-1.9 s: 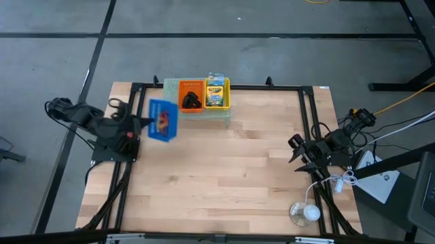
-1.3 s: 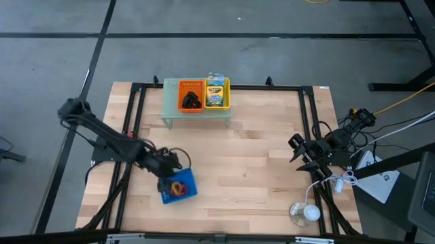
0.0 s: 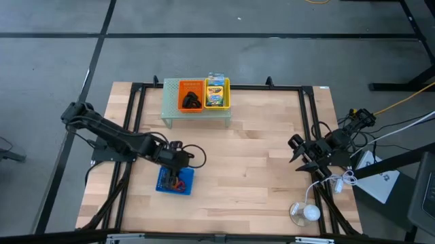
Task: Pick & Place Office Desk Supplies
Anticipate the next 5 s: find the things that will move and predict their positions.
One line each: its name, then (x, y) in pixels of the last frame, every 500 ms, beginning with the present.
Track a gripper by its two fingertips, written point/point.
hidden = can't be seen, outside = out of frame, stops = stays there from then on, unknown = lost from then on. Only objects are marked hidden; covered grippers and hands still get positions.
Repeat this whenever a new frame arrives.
robot's left gripper: (184, 167)/(182, 174) (175, 188)/(175, 196) (176, 190)/(175, 198) (181, 190)/(185, 196) (182, 194)/(188, 195) (196, 189)/(202, 191) (176, 183)/(182, 184) (187, 182)/(193, 184) (186, 180)/(192, 182) (188, 184)/(194, 187) (189, 186)/(189, 187)
robot's right gripper: (296, 170)/(290, 162) (297, 175)/(290, 168) (301, 179)/(293, 172) (301, 178)/(293, 172) (304, 181)/(296, 176) (319, 190)/(309, 187) (322, 193)/(312, 191) (318, 191)/(308, 188) stops

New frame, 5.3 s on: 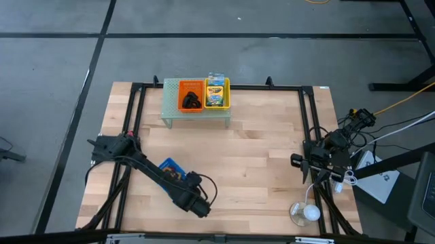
blue basket with hair ties: (172, 177) (171, 176) (172, 170) (170, 162) (160, 150) (164, 141) (162, 134) (158, 120) (156, 108) (159, 102) (162, 97)
robot's left gripper: (183, 188)/(183, 188) (178, 190)/(178, 190) (181, 190)/(181, 190) (172, 181)/(172, 181) (158, 169)/(158, 169) (165, 158)/(165, 158) (162, 152)/(162, 152) (158, 136)/(158, 136) (158, 124)/(158, 124) (162, 116)/(162, 116) (164, 109)/(164, 110)
robot's right gripper: (313, 188)/(303, 184) (303, 181)/(295, 176) (300, 176)/(292, 171) (297, 173)/(290, 167) (296, 171)/(289, 164) stops

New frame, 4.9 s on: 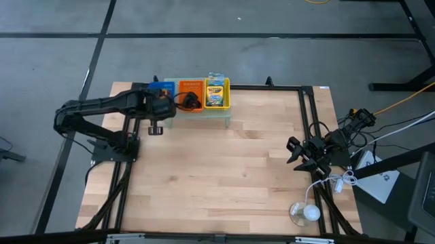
robot's left gripper: (162, 111)/(162, 111) (168, 107)/(168, 107) (171, 107)/(171, 107) (171, 106)/(171, 106) (169, 104)/(169, 107) (169, 101)/(169, 109) (169, 102)/(170, 112) (179, 129)/(180, 139) (182, 175)/(182, 187) (178, 182)/(179, 194) (180, 187)/(182, 195)
robot's right gripper: (293, 169)/(287, 163) (293, 169)/(287, 163) (293, 170)/(287, 163) (293, 170)/(287, 163) (293, 170)/(287, 163) (293, 170)/(287, 163) (293, 170)/(287, 163) (289, 163)/(284, 157) (312, 178)/(306, 170) (328, 184)/(320, 178) (295, 151)/(290, 144)

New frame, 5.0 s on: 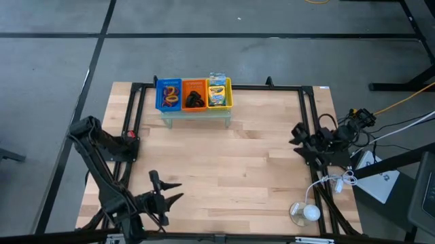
robot's left gripper: (180, 187)/(182, 195) (172, 185)/(173, 193) (159, 206)/(158, 214) (153, 238)/outside (143, 186)/(137, 192) (143, 177)/(138, 183) (151, 173)/(147, 180) (149, 177)/(145, 183) (151, 180)/(146, 186) (151, 180)/(147, 186) (153, 177)/(149, 183)
robot's right gripper: (295, 151)/(290, 144) (306, 165)/(300, 157) (298, 173)/(292, 165) (301, 166)/(295, 158) (295, 162)/(291, 154) (285, 167)/(281, 159) stops

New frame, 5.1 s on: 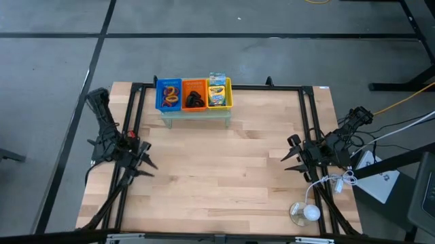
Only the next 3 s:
robot's left gripper: (156, 173)/(153, 179) (168, 151)/(167, 158) stops

